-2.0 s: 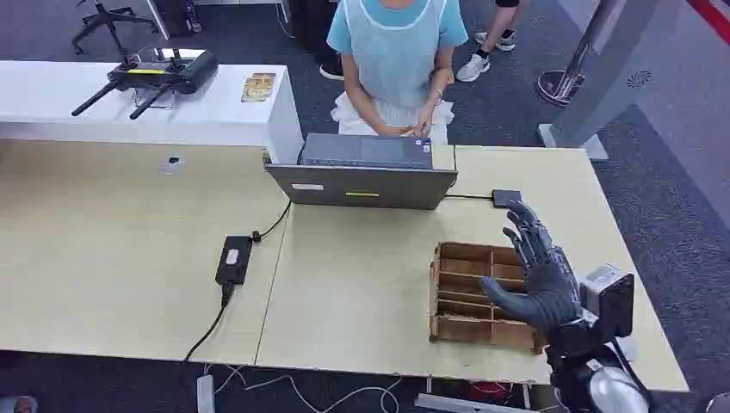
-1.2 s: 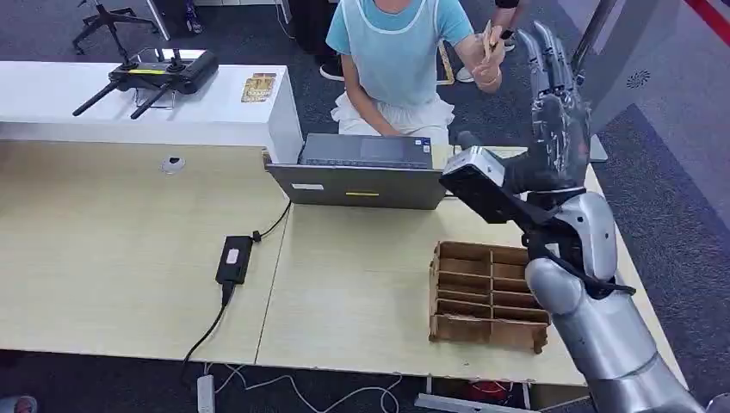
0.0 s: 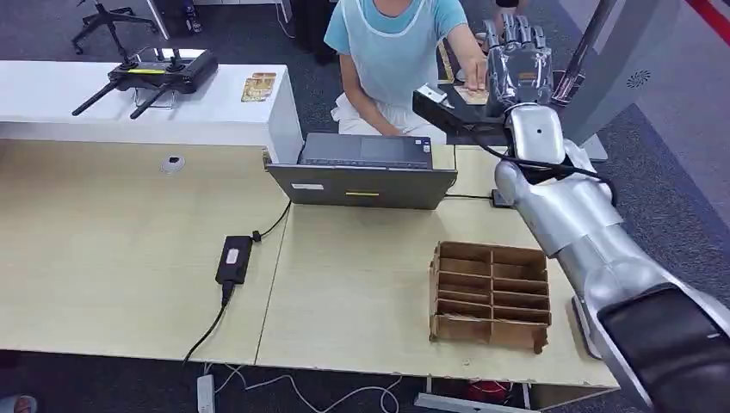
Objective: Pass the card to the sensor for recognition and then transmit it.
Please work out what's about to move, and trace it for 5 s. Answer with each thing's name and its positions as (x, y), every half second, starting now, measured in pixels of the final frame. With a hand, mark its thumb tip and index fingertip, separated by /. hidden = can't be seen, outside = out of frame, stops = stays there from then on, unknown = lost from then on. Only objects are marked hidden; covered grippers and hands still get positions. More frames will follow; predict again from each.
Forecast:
yellow printed card: (474, 95) hidden hidden (505, 76) (552, 109) (610, 178) (640, 234) (650, 284) (650, 305) (646, 319) (641, 327)
robot hand: (460, 111)/(488, 22) (476, 101)/(491, 59) (490, 93)/(499, 73) (509, 87)/(520, 71) (564, 115)/(579, 102) (621, 180)/(642, 170) (651, 236)/(672, 227) (661, 286)/(681, 279) (660, 307)/(680, 300) (657, 321)/(676, 312) (652, 328)/(669, 320)
human hand on the right: (472, 86)/(482, 90) (476, 86)/(487, 91) (448, 106)/(452, 111) (409, 132)/(406, 138) stops

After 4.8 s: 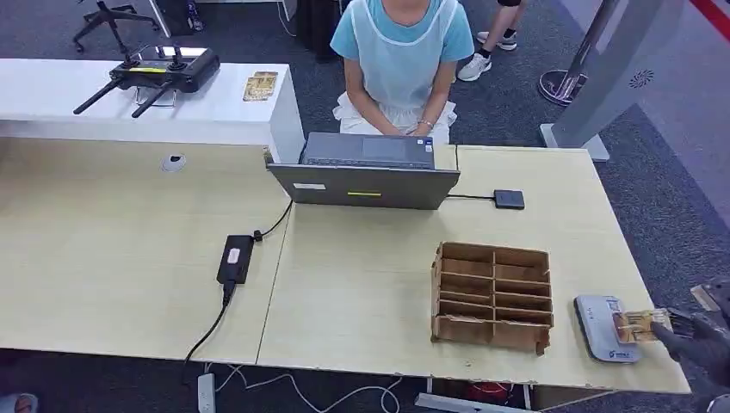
yellow printed card: (642, 325) (639, 330) (636, 332) (636, 324) (635, 317) (641, 248) (590, 150) (521, 97) (469, 95) (448, 106) (456, 108)
robot hand: (654, 326)/(671, 318) (649, 331)/(666, 323) (646, 333)/(663, 325) (646, 326)/(663, 316) (646, 318)/(663, 308) (653, 248)/(670, 238) (598, 152)/(608, 136) (525, 100)/(530, 82) (474, 100)/(477, 80) (451, 111)/(452, 90) (455, 112)/(459, 79)
human hand on the right: (412, 132)/(406, 139) (412, 132)/(406, 139) (412, 132)/(406, 139) (412, 132)/(406, 139) (412, 132)/(406, 139) (411, 132)/(405, 139) (411, 132)/(405, 139) (404, 130)/(400, 137) (417, 117)/(420, 126) (445, 107)/(454, 117) (444, 114)/(455, 126)

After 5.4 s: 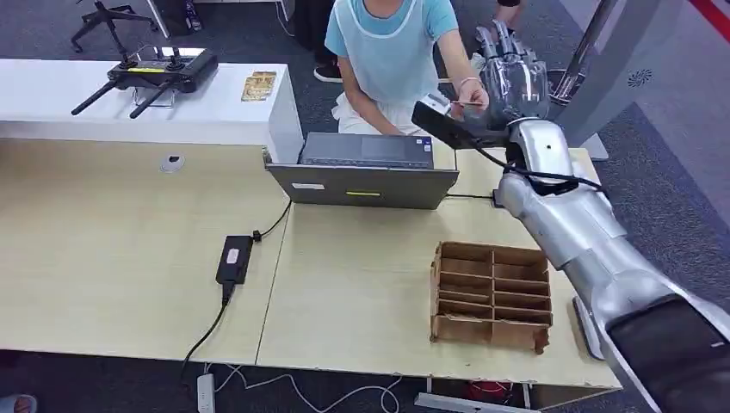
robot hand: (463, 114)/(480, 30) (503, 163)/(536, 86) (543, 212)/(593, 142) (565, 259)/(620, 193) (561, 305)/(604, 235) (556, 350)/(588, 277) (538, 358)/(555, 286) (527, 354)/(537, 283) (522, 350)/(531, 285) (521, 345)/(528, 290) (522, 338)/(531, 301)
human hand on the right: (460, 104)/(474, 110) (440, 114)/(448, 121) (420, 125)/(421, 132) (410, 131)/(406, 139) stops

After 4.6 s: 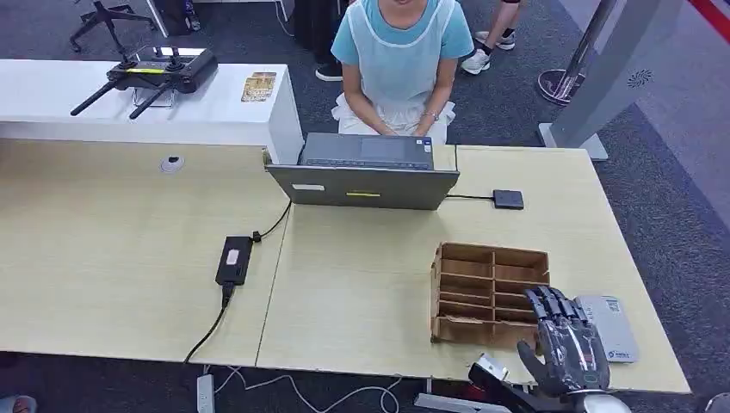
yellow printed card: (517, 325) (517, 325) (517, 325) (517, 325) (521, 326) (521, 326) (523, 321) (524, 315) (526, 307) (508, 228) (490, 149)
robot hand: (521, 343)/(527, 291) (522, 337)/(532, 303) (524, 337)/(529, 303) (522, 335)/(527, 308) (526, 331)/(530, 318) (526, 331)/(530, 318) (527, 326)/(530, 314) (528, 322)/(531, 310) (530, 315)/(532, 302) (513, 235)/(515, 219) (495, 154)/(498, 136)

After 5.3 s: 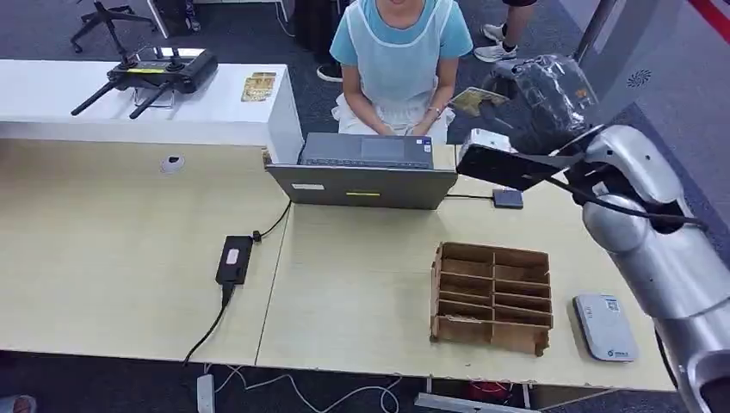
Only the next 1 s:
yellow printed card: (479, 102) (457, 99) (434, 96)
robot hand: (485, 106)/(488, 87) (459, 104)/(461, 83) (433, 101)/(433, 79)
human hand on the right: (411, 130)/(408, 138) (418, 113)/(421, 121) (426, 97)/(434, 105)

